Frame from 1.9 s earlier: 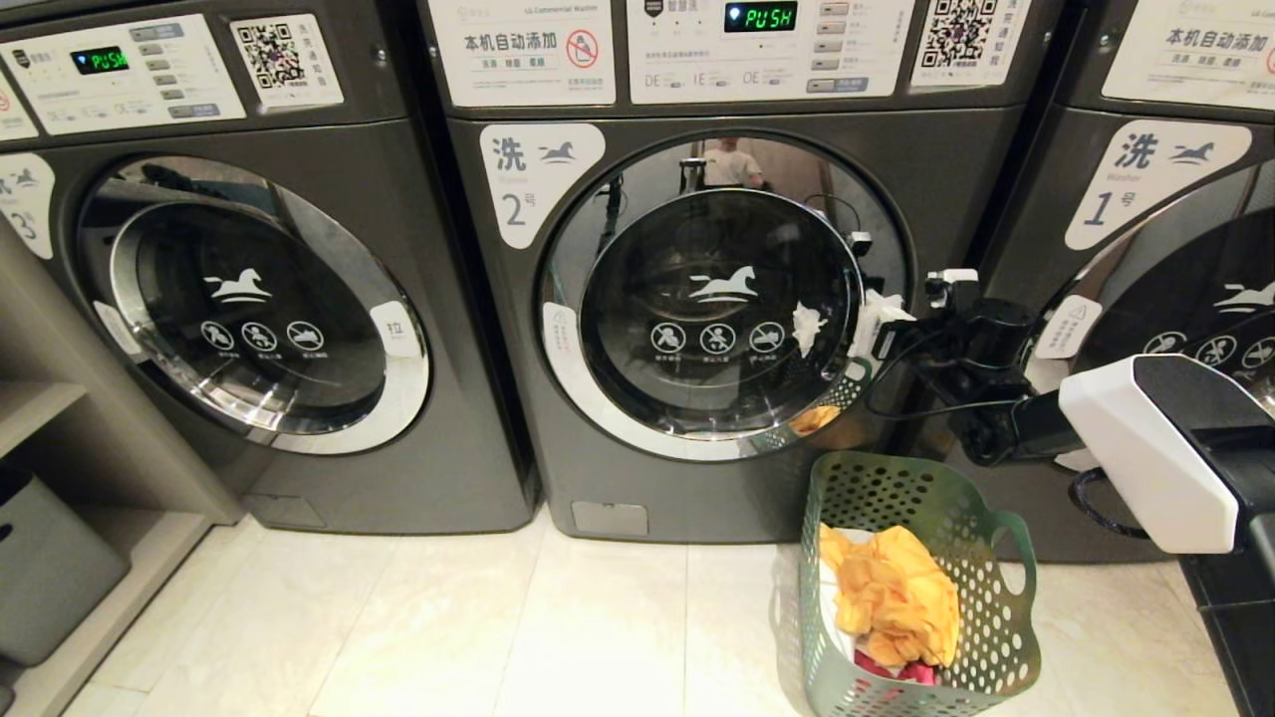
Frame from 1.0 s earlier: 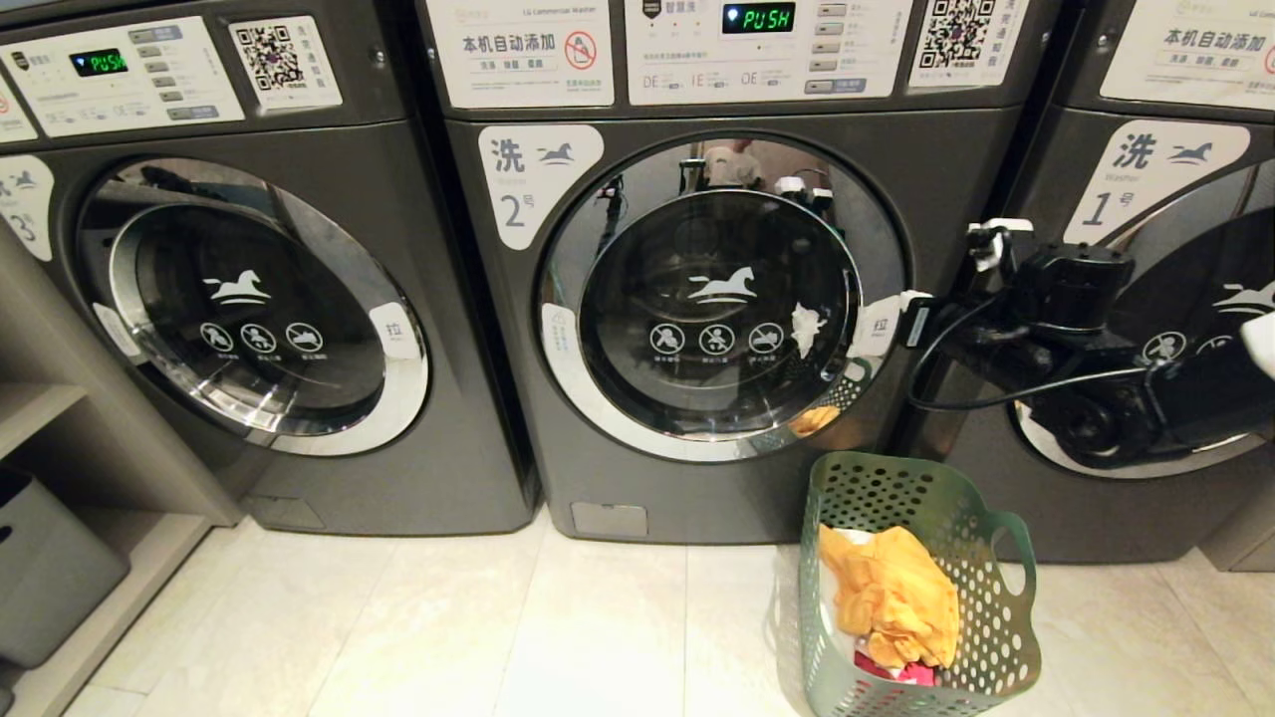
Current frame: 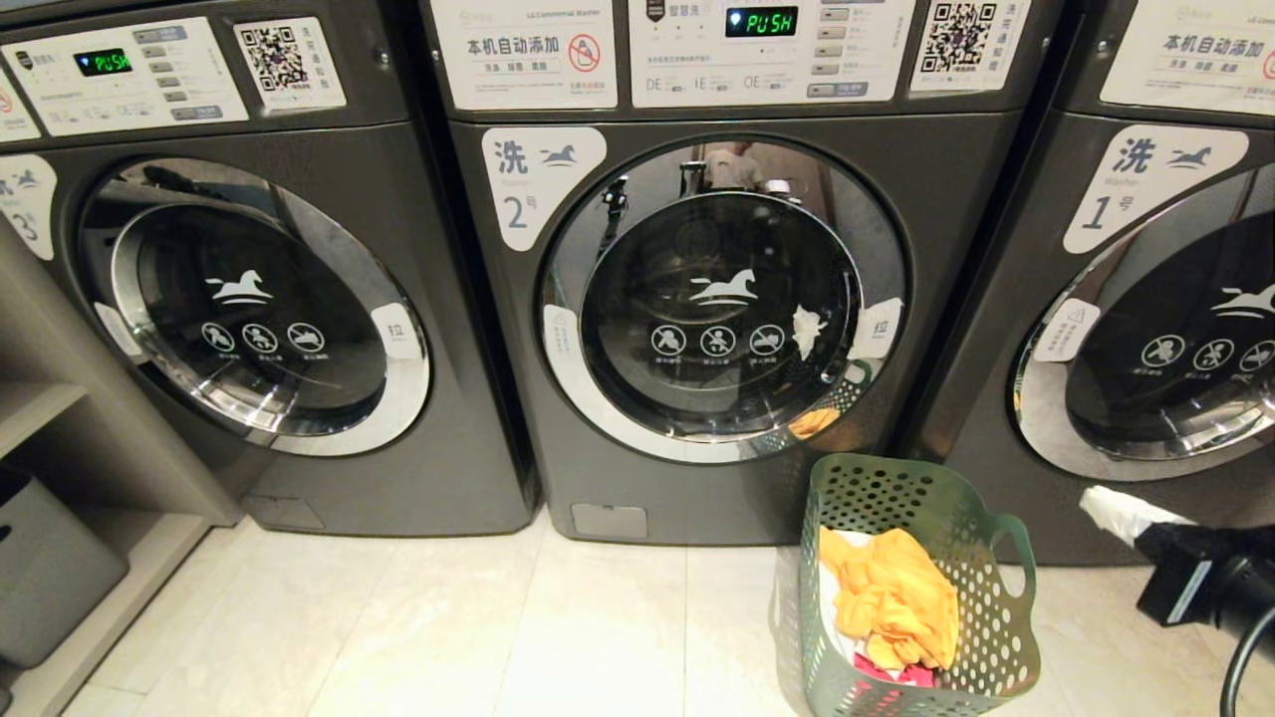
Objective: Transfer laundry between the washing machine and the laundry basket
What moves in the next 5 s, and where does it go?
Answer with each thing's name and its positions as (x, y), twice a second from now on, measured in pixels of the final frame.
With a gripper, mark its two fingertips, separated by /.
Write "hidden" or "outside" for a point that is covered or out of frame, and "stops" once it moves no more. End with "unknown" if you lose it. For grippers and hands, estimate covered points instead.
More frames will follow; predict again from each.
robot's right gripper: (1109, 488)/(1112, 488) (1160, 655)/(1164, 655) outside outside outside outside outside stops

